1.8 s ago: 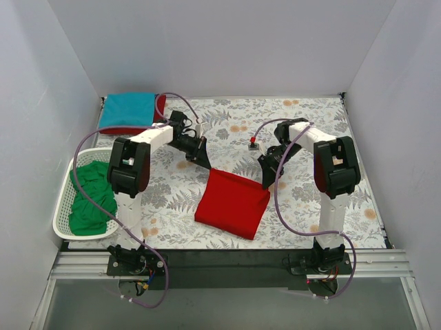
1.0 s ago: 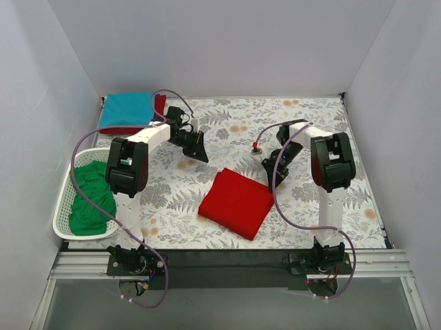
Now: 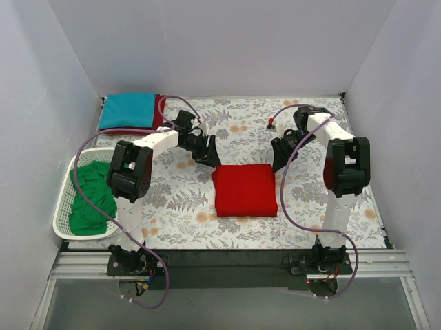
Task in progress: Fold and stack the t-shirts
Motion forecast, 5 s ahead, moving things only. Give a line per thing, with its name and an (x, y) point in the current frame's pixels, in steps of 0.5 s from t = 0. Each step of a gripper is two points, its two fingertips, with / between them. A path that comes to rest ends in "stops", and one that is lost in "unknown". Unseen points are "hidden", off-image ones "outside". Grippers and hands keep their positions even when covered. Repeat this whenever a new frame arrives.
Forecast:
robot's left gripper: (215, 166)/(221, 165) (215, 171)/(220, 170) (218, 176)/(220, 175) (216, 173)/(217, 173) (215, 174)/(217, 173) (219, 168)/(227, 168) (229, 205)/(239, 197) (225, 204)/(235, 197) (246, 205)/(255, 201) (236, 198)/(246, 195) (192, 135)/(208, 135)
robot's right gripper: (272, 171)/(275, 170) (268, 177)/(271, 176) (269, 177)/(270, 177) (273, 177)/(273, 177) (269, 177)/(271, 177) (261, 166)/(266, 162) (247, 198)/(254, 201) (251, 198)/(258, 200) (252, 194)/(259, 199) (256, 189)/(264, 195) (227, 188)/(236, 172)

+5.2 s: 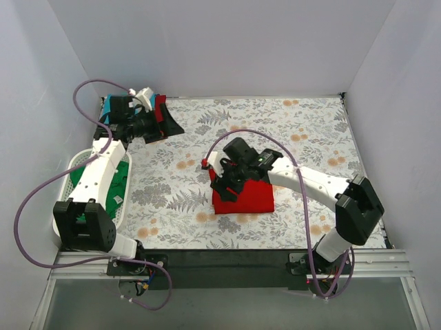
folded red t-shirt: (243, 186) (243, 186) (243, 186) (244, 186) (243, 185) (241, 185) (239, 186) (232, 182) (207, 149) (187, 127) (170, 112)
robot's left gripper: (169, 137)/(185, 131) (159, 152)/(176, 143) (159, 157)/(176, 148) (171, 175)/(184, 161) (199, 183)/(212, 167) (213, 181)/(224, 166) (217, 177)/(224, 167) (217, 170)/(218, 169) (198, 138)/(200, 137) (171, 110)/(172, 110) (165, 96)/(167, 96)
robot's right gripper: (222, 199)/(227, 185) (217, 215)/(219, 206) (216, 214)/(217, 207) (218, 199)/(218, 199) (218, 190)/(218, 190) (212, 187)/(212, 187) (210, 186)/(210, 186) (209, 182)/(215, 172) (240, 163)/(252, 146) (251, 163)/(264, 147) (253, 162)/(266, 146)

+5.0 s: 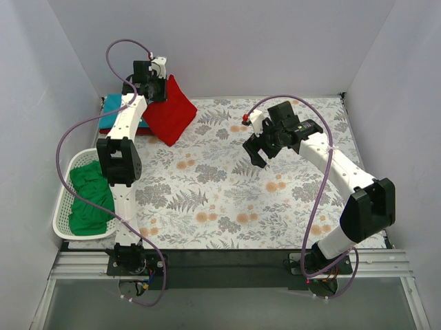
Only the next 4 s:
folded red t-shirt: (169, 111) (161, 100) (156, 97) (151, 95) (144, 96) (139, 101) (137, 105) (134, 109) (134, 109)
robot's left gripper: (165, 96)/(167, 96) (162, 85)/(164, 86) (160, 82)/(162, 82) (149, 74)/(152, 74) (137, 80)/(139, 80) (131, 85)/(133, 86) (113, 91)/(126, 93) (106, 91)/(128, 93) (131, 118)/(152, 115)
robot's right gripper: (253, 162)/(266, 146) (253, 162)/(266, 146) (253, 162)/(266, 146) (253, 162)/(266, 146) (253, 163)/(266, 147) (252, 163)/(265, 147) (251, 162)/(264, 146) (259, 157)/(273, 142) (290, 158)/(309, 147)

